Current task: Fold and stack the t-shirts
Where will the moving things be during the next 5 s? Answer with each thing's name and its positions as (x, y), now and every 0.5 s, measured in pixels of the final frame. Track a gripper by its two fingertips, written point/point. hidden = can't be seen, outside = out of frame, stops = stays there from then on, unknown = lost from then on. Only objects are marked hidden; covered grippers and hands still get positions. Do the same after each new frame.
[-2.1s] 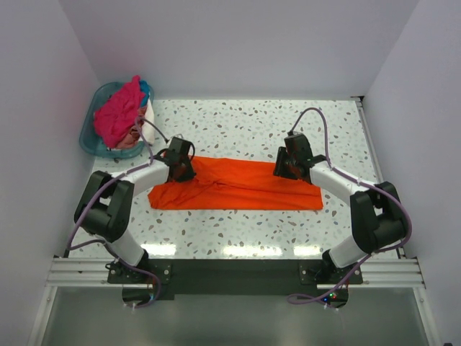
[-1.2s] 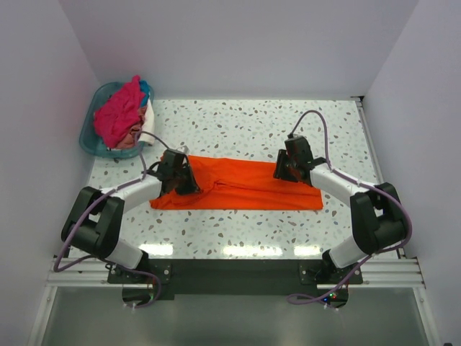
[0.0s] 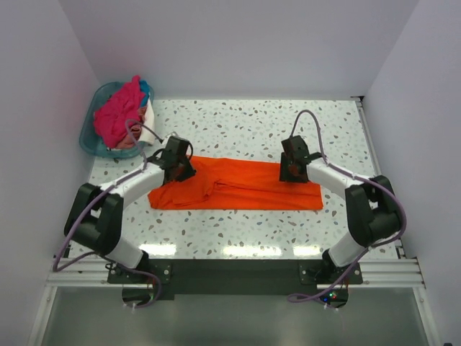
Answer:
orange t-shirt: (236, 185) (240, 179) (223, 169) (223, 169) (223, 169) (223, 169) (223, 169) (223, 169) (223, 170) (224, 174) (223, 175)
robot's left gripper: (191, 175)/(193, 173) (202, 149)/(206, 148) (228, 120)/(245, 121) (206, 101)/(218, 98) (197, 192)/(206, 191) (201, 221)/(214, 220) (206, 229)/(217, 229) (212, 232)/(213, 232) (211, 233)/(211, 233) (209, 234)/(209, 234) (199, 239)/(204, 239)
robot's right gripper: (285, 179)/(296, 179) (280, 190)/(291, 191) (211, 204)/(223, 204) (233, 194)/(246, 192) (250, 217)/(259, 214) (250, 224)/(258, 220) (253, 229)/(259, 226) (257, 230)/(257, 230) (264, 227)/(264, 227) (272, 235)/(272, 235) (262, 237)/(274, 234)

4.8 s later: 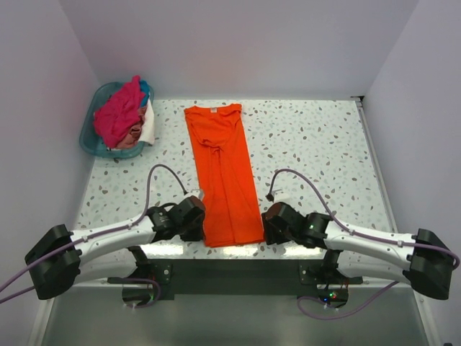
orange t-shirt: (223, 175) (223, 175) (223, 175) (223, 175) (223, 180) (221, 168) (221, 160) (220, 156) stops
robot's left gripper: (204, 237)/(204, 237) (195, 240)/(208, 240) (201, 245)/(213, 244) (208, 245)/(208, 245) (202, 248)/(202, 248) (203, 206)/(203, 206) (202, 175)/(202, 175) (199, 159)/(199, 159) (192, 150)/(199, 148) (217, 179)/(217, 179) (217, 180)/(217, 180)
robot's right gripper: (264, 237)/(275, 234) (256, 240)/(268, 237) (254, 238)/(266, 236) (258, 240)/(259, 240) (258, 248)/(258, 248) (251, 206)/(251, 206) (240, 172)/(240, 172) (241, 154)/(241, 154) (244, 151)/(253, 153) (219, 165)/(222, 165) (234, 153)/(238, 155)

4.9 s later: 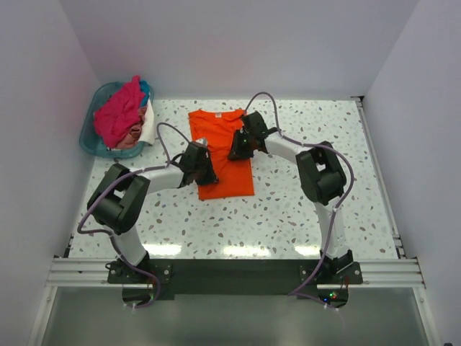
orange t-shirt: (220, 155) (220, 157) (220, 157) (220, 157) (220, 157) (222, 173) (223, 181) (223, 167) (223, 156) stops
robot's left gripper: (217, 180)/(217, 180) (216, 182)/(216, 182) (198, 181)/(209, 177) (193, 204)/(203, 200) (200, 196)/(203, 195) (196, 211)/(196, 211) (195, 219)/(195, 219) (199, 172)/(199, 172) (199, 135)/(210, 130) (190, 133)/(199, 129) (213, 160)/(216, 160)
robot's right gripper: (229, 158)/(233, 158) (236, 147)/(242, 149) (250, 172)/(259, 174) (243, 192)/(253, 194) (246, 194)/(248, 195) (251, 209)/(251, 209) (252, 223)/(252, 223) (255, 176)/(255, 176) (248, 127)/(252, 128) (253, 142)/(270, 145) (240, 154)/(255, 156)

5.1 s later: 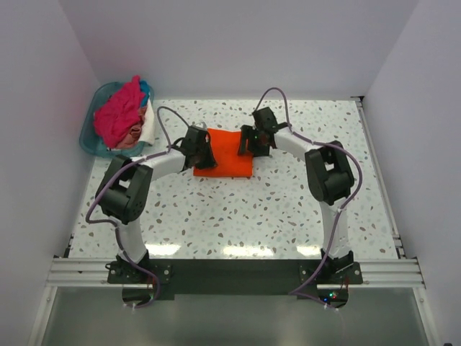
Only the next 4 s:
orange t-shirt: (224, 153) (224, 153) (229, 152) (266, 152) (329, 185) (354, 209) (360, 213) stops
robot's left gripper: (214, 164)/(216, 164) (215, 166)/(217, 165) (213, 163)/(216, 163) (210, 153)/(213, 152) (211, 162)/(214, 161) (211, 165)/(214, 164) (209, 163)/(214, 162) (194, 166)/(200, 165) (188, 182)/(194, 181)
robot's right gripper: (239, 153)/(253, 155) (248, 155)/(248, 155) (250, 154)/(250, 154) (291, 158)/(291, 158) (354, 207)/(354, 207) (372, 216)/(381, 235) (353, 172)/(370, 194) (243, 175)/(267, 177) (241, 174)/(265, 172)

